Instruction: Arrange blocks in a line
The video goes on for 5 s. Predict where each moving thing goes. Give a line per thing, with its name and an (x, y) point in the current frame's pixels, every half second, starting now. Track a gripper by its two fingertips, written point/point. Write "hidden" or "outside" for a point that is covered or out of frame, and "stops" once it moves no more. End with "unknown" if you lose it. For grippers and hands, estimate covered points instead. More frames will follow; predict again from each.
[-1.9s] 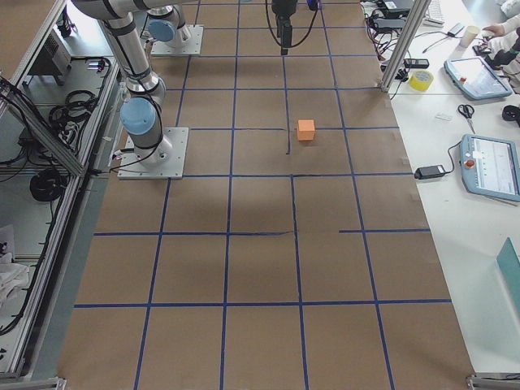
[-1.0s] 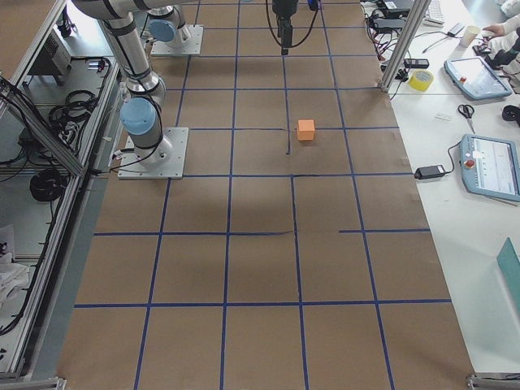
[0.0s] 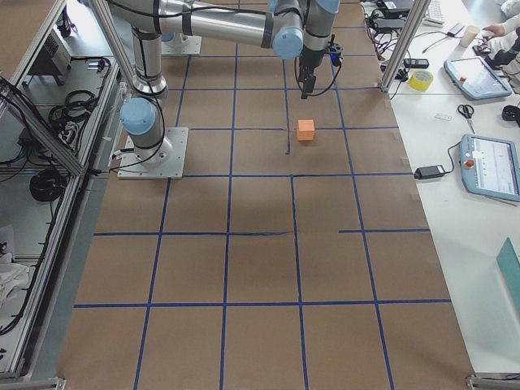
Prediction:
orange block: (305, 130) (305, 130) (305, 130) (305, 130) (306, 125) (306, 112) (302, 93) (299, 75) (298, 75) (298, 78) (298, 80)
robot's right gripper: (301, 84)/(304, 100) (305, 108)/(307, 123) (305, 115)/(307, 131) (306, 123)/(308, 137) (306, 124)/(307, 133) (311, 99)/(312, 108) (306, 71)/(305, 79) (298, 70)/(298, 77) (299, 75)/(299, 82) (298, 76)/(299, 84) (300, 69)/(300, 82)

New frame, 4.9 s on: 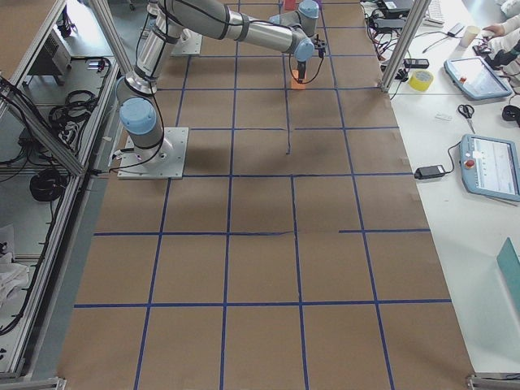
orange block: (298, 80) (298, 80) (298, 80) (298, 80) (298, 80) (298, 80) (298, 80) (306, 59) (311, 35) (312, 7) (308, 6)
robot's left gripper: outside outside/(300, 0) (303, 18)/(305, 29) (303, 55)/(306, 66) (301, 67)/(302, 79) (299, 72)/(300, 84) (298, 77)/(299, 85) (303, 67)/(305, 74) (310, 29)/(313, 35) (310, 10)/(313, 15) outside/(313, 2)
robot's right gripper: (299, 72)/(300, 83) (303, 65)/(303, 78) (295, 63)/(295, 77) (272, 48)/(273, 62) (268, 45)/(269, 60) stops

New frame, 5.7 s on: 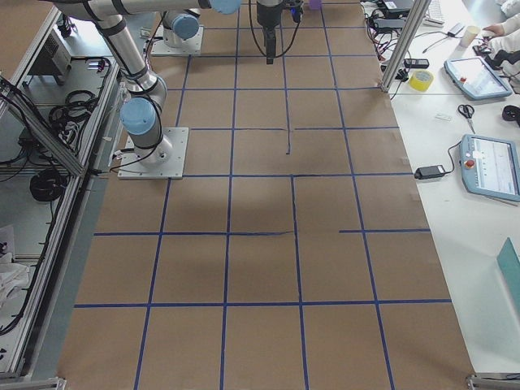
robot's left gripper: outside outside outside outside outside outside/(304, 1) (302, 1)/(303, 6) stops

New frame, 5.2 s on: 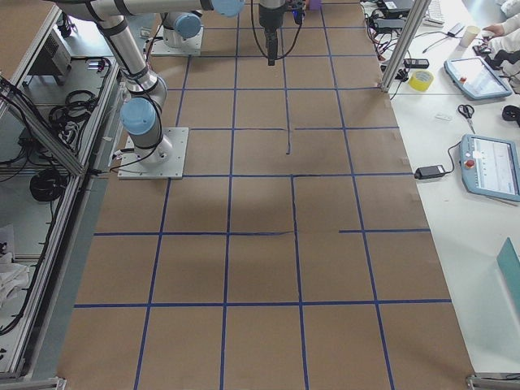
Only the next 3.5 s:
robot's left gripper: (300, 3)/(301, 7) (302, 3)/(303, 8) (303, 4)/(304, 8) (302, 5)/(304, 9) (302, 1)/(304, 8) outside outside outside

